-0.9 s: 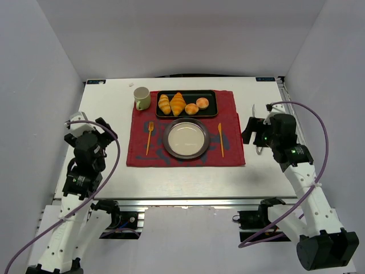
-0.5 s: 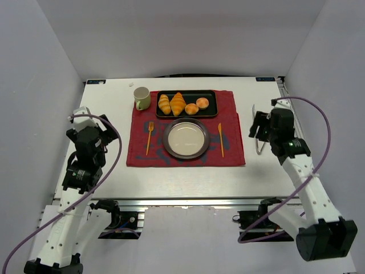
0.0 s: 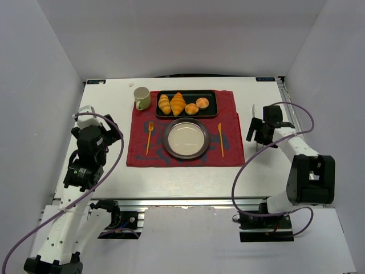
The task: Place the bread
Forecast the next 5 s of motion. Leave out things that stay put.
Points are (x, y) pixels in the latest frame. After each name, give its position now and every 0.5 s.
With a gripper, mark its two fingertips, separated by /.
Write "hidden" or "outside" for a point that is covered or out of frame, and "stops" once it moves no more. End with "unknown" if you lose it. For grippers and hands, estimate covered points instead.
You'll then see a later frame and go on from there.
metal tongs: (262, 129) (262, 129) (260, 126) (257, 114) (234, 100) (216, 106) (212, 109) (212, 100) (211, 113) (212, 127) (207, 115)
round bread roll: (202, 103) (202, 103) (202, 103) (202, 103) (202, 103) (202, 103) (202, 101) (201, 93) (192, 95) stops
robot's left gripper: (95, 131)/(115, 124) (95, 131)/(115, 124) (96, 131)/(116, 124) (97, 131)/(117, 124) (99, 131)/(119, 124) (101, 131)/(121, 124) (101, 131)/(121, 124) (101, 131)/(121, 124) (102, 131)/(122, 124) stops
robot's right gripper: (250, 140)/(267, 145) (251, 141)/(267, 146) (253, 135)/(269, 140) (259, 131)/(268, 134) (229, 102)/(238, 103) (214, 112)/(223, 112) (212, 116)/(218, 116) (213, 101)/(218, 102) (211, 125)/(214, 125) (213, 132)/(215, 132) (206, 119)/(212, 119)

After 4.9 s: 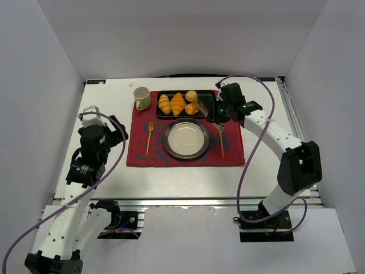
metal tongs: (208, 115) (206, 117) (204, 119) (204, 112) (206, 124) (208, 142) (208, 147) (212, 141) (238, 132) (257, 130) (257, 133)
round bread roll: (192, 109) (192, 109) (192, 108) (192, 98) (190, 108) (191, 129) (191, 137) stops
robot's right gripper: (207, 119)/(212, 119) (204, 120)/(212, 121) (203, 126)/(210, 126) (205, 122)/(207, 122) (208, 127)/(211, 126) (210, 156)/(213, 156) (207, 155)/(216, 153) (210, 147)/(218, 145) (238, 133)/(249, 134) (253, 135)/(263, 137) (249, 136)/(266, 140)

